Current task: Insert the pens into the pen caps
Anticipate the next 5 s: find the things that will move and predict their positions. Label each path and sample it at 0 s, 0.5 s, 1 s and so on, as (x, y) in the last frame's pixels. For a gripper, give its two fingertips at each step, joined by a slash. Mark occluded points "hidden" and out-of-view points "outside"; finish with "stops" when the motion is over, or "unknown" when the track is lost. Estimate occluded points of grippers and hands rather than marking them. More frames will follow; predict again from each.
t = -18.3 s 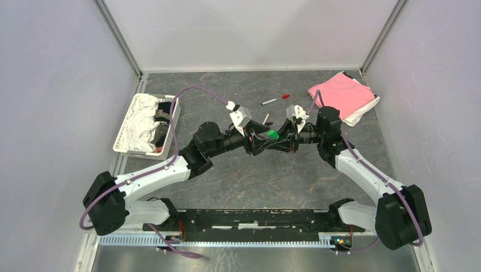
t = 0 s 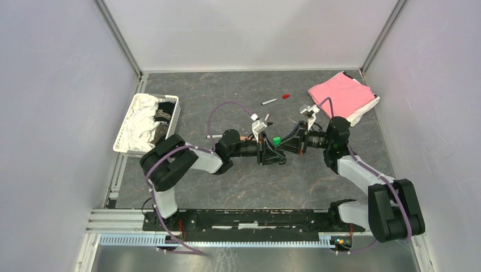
black highlighter with green cap: (279, 148) (294, 133) (316, 117) (319, 117) (319, 117) hidden hidden hidden hidden (319, 117) (319, 117)
light blue pen: hidden hidden (300, 133) (300, 133) (300, 133) (300, 133) (300, 133) (300, 133) (298, 138) (289, 138) (283, 136)
robot's left gripper: (286, 156)/(287, 159) (265, 142)/(274, 155) (235, 132)/(251, 141) (226, 130)/(243, 138) (239, 137)/(253, 145) (244, 136)/(256, 143) (242, 139)/(254, 146) (241, 139)/(253, 146) (242, 139)/(253, 147) (250, 143)/(258, 148) (266, 134)/(276, 137)
robot's right gripper: (275, 146)/(275, 145) (293, 126)/(294, 125) (315, 106)/(316, 106) (310, 112)/(318, 109) (305, 122)/(314, 106) (308, 130)/(306, 116) (300, 138)/(297, 127) (301, 137)/(300, 130) (301, 140)/(300, 136) (289, 141)/(290, 136) (282, 142)/(283, 138)

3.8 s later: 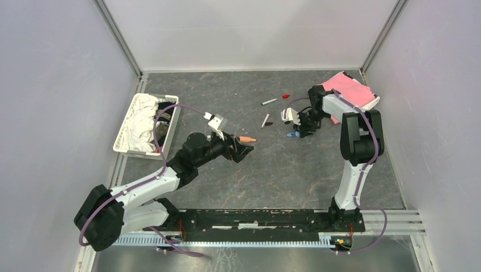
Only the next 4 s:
light blue pen: (299, 134) (292, 140) (284, 136) (281, 135) (281, 137) (281, 138) (278, 139) stops
robot's left gripper: (241, 139)/(253, 147) (248, 142)/(256, 149) (260, 140)/(270, 144) (270, 130)/(280, 131) (276, 126)/(282, 126) (279, 127)/(280, 127) (270, 124)/(271, 124) (272, 126)/(273, 127) (280, 132)/(280, 133)
robot's right gripper: (301, 137)/(300, 133) (295, 145)/(295, 141) (283, 142)/(284, 138) (281, 138)/(282, 135) (280, 139)/(282, 135) (280, 140)/(282, 136) (285, 139)/(288, 127) (279, 153)/(281, 136) (272, 157)/(271, 143)

